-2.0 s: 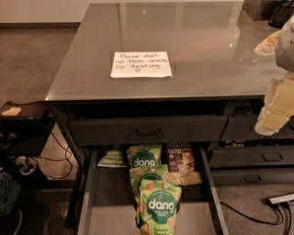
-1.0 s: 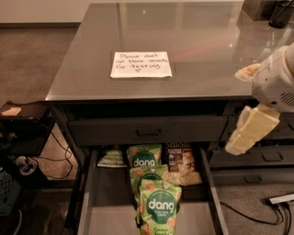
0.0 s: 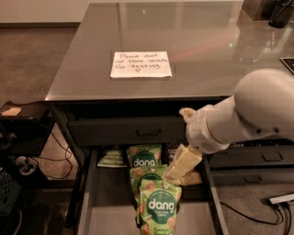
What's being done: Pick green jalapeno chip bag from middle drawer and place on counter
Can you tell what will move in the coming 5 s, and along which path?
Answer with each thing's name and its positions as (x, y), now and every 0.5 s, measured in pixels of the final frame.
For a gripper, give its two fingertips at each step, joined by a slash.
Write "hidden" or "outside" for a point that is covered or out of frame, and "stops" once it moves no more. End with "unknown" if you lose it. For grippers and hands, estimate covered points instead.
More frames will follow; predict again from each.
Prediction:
robot gripper: (168, 179)/(181, 112) (159, 187)/(171, 125) (150, 194)/(161, 139) (137, 200)/(149, 148) (116, 202)/(130, 151) (96, 204)/(111, 154) (80, 203)/(96, 153) (89, 202)/(102, 152) (105, 194)/(115, 146) (112, 191)/(122, 146) (116, 191)/(126, 148)

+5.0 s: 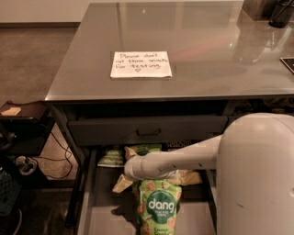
robot gripper: (116, 191)/(126, 148) (116, 191)/(126, 150) (117, 191)/(128, 151) (116, 185)/(125, 151) (114, 173)/(119, 156) (114, 171)/(119, 154) (114, 168)/(119, 152) (115, 170)/(120, 151) (116, 170)/(122, 150) (117, 168)/(122, 152) (117, 164)/(121, 157)

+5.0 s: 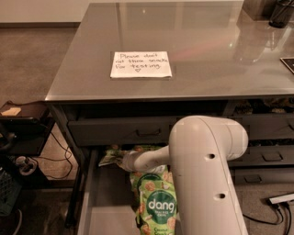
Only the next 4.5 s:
green jalapeno chip bag: (113, 155) (111, 154) (108, 156) (107, 159) (107, 165) (107, 171) (107, 175) (109, 173) (110, 173) (111, 173)
robot gripper: (117, 164)/(121, 157) (116, 163)/(118, 158) (112, 165)/(114, 159) (111, 169)/(113, 162) (113, 174)/(115, 168) (116, 179)/(117, 173) (119, 182)/(119, 175) (120, 180)/(121, 172) (122, 179)/(123, 171) (124, 178)/(125, 171)

